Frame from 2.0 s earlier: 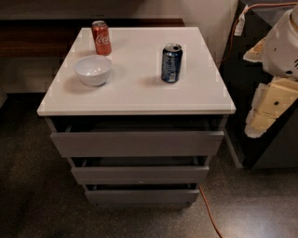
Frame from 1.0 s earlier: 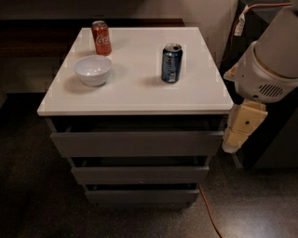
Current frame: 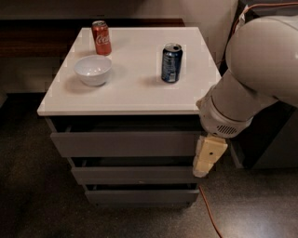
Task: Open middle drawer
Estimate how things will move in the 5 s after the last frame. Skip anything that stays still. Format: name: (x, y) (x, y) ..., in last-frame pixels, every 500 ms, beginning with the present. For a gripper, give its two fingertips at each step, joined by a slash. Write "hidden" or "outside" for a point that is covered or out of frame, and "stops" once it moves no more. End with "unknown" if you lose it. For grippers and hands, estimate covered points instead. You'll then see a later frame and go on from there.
robot gripper: (197, 104)/(198, 175) (196, 104)/(198, 175) (189, 111)/(190, 181) (180, 120)/(180, 188) (170, 129)/(170, 196) (163, 138)/(164, 204) (158, 146)/(159, 210) (156, 148)/(157, 209) (154, 149)/(155, 207) (152, 150)/(154, 208) (150, 153)/(151, 208)

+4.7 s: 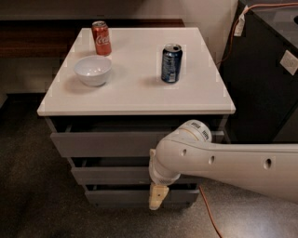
robot gripper: (152, 151)/(153, 208) (149, 154)/(150, 208) (145, 159)/(147, 211) (142, 162)/(145, 213) (145, 163)/(148, 212) (146, 162)/(148, 208) (149, 162)/(150, 204) (151, 164)/(152, 197) (151, 172)/(151, 186) (151, 177)/(151, 183) (149, 179)/(149, 186)

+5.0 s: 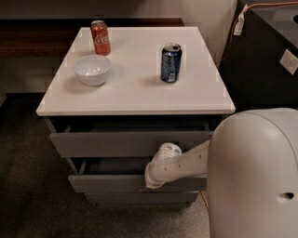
robot gripper: (149, 179)/(149, 186) (148, 180)/(149, 187) (148, 180)/(148, 187) (148, 181)/(148, 188) (147, 181)/(147, 188) (147, 183)/(147, 190) (146, 184)/(146, 191) (146, 184)/(146, 191) (146, 185)/(146, 193) (145, 186)/(145, 194) (144, 183)/(144, 200)

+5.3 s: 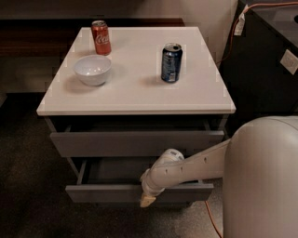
grey drawer: (140, 180) (140, 180) (140, 180) (139, 182) (139, 183) (139, 183) (139, 183) (139, 185) (139, 188) stops
robot gripper: (142, 179)/(143, 206) (143, 176)/(143, 209) (142, 183)/(142, 199) (141, 185)/(141, 201) (141, 187)/(141, 203) (141, 188)/(141, 204) (141, 188)/(141, 204) (139, 192)/(139, 208) (138, 197)/(138, 213) (137, 200)/(137, 217) (136, 201)/(136, 218)

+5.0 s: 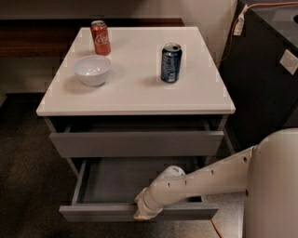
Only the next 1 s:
robot gripper: (136, 201)/(136, 218) (136, 201)/(136, 221) (134, 200)/(136, 231)

